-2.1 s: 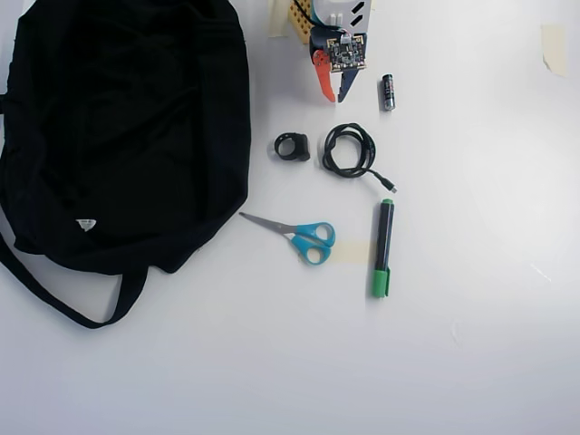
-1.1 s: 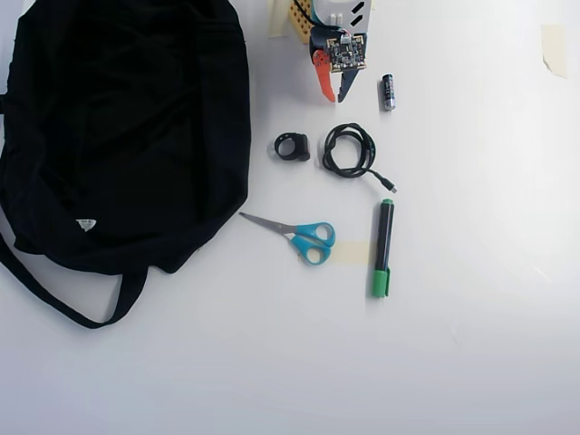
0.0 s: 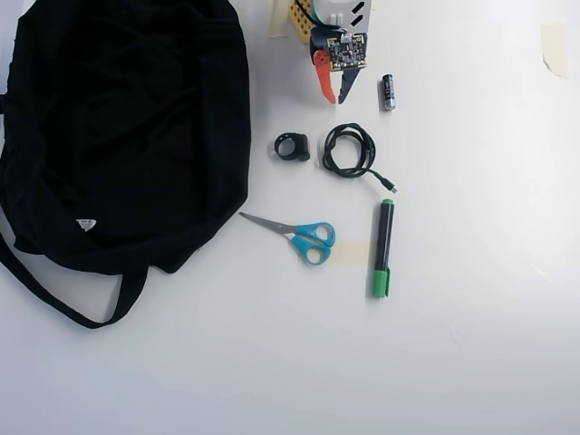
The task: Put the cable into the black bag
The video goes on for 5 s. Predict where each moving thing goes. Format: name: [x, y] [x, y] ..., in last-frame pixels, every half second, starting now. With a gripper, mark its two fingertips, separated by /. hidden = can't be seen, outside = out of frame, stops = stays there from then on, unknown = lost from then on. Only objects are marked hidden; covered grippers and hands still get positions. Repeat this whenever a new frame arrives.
orange and blue gripper: [334, 102]/[341, 103] [349, 126]/[355, 127] [363, 152]/[371, 154] [382, 188]/[391, 189] [400, 224]/[411, 225] [401, 251]/[412, 252] [388, 252]/[399, 253] [379, 247]/[390, 247] [378, 185]/[387, 185] [370, 137]/[378, 136] [372, 126]/[380, 125]

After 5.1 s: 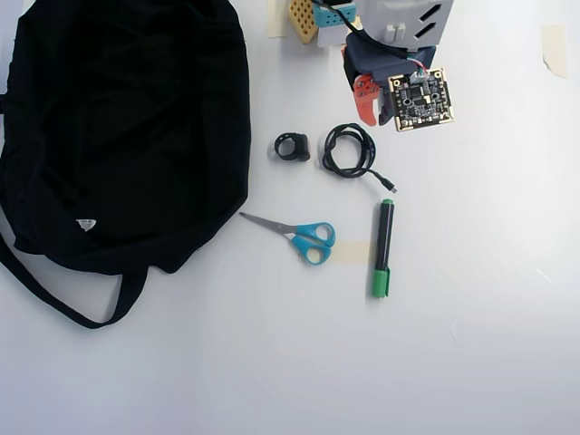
orange and blue gripper: [373, 125]/[382, 124] [375, 123]/[382, 121] [371, 124]/[379, 120] [364, 136]/[375, 129] [352, 152]/[374, 139] [332, 165]/[372, 146] [327, 167]/[372, 145] [326, 171]/[367, 148] [324, 176]/[362, 152] [319, 175]/[356, 152] [316, 180]/[353, 156]

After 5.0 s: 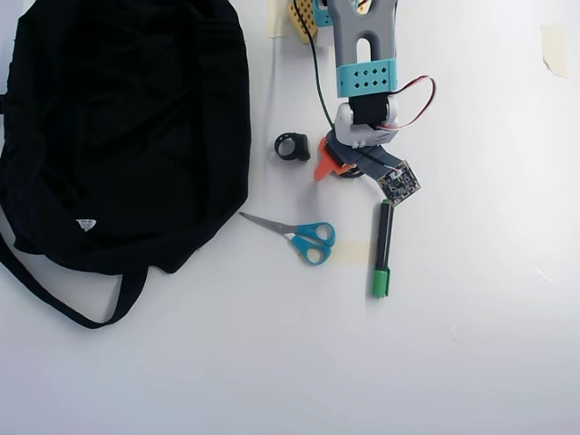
coiled black cable: [353, 153] [353, 153] [360, 152] [367, 150] [368, 150] [375, 144] [377, 132] [367, 116] [327, 92] [255, 89] [151, 79]
orange and blue gripper: [316, 180]/[353, 156] [318, 180]/[353, 157] [333, 171]/[353, 158] [347, 162]/[353, 159] [348, 161]/[355, 157] [352, 156]/[359, 153] [350, 145]/[357, 142] [335, 127]/[343, 125] [295, 97]/[304, 98] [228, 77]/[235, 83] [142, 58]/[146, 67]

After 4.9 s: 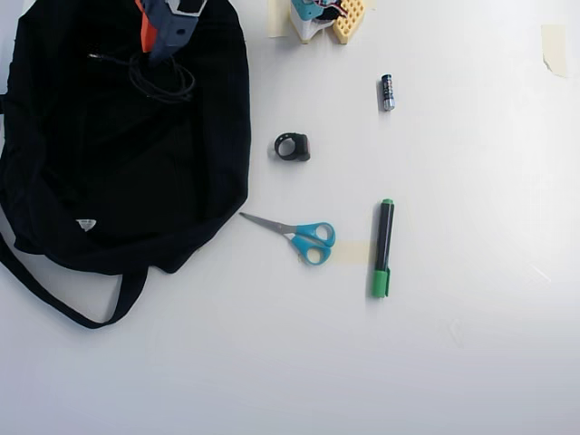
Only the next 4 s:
coiled black cable: [157, 76] [130, 93] [123, 95] stops
orange and blue gripper: [146, 53]/[150, 63] [124, 74]/[129, 82] [262, 108]/[268, 111] [310, 105]/[316, 107] [316, 102]/[322, 103] [321, 103]/[327, 105] [327, 103]/[333, 104] stops

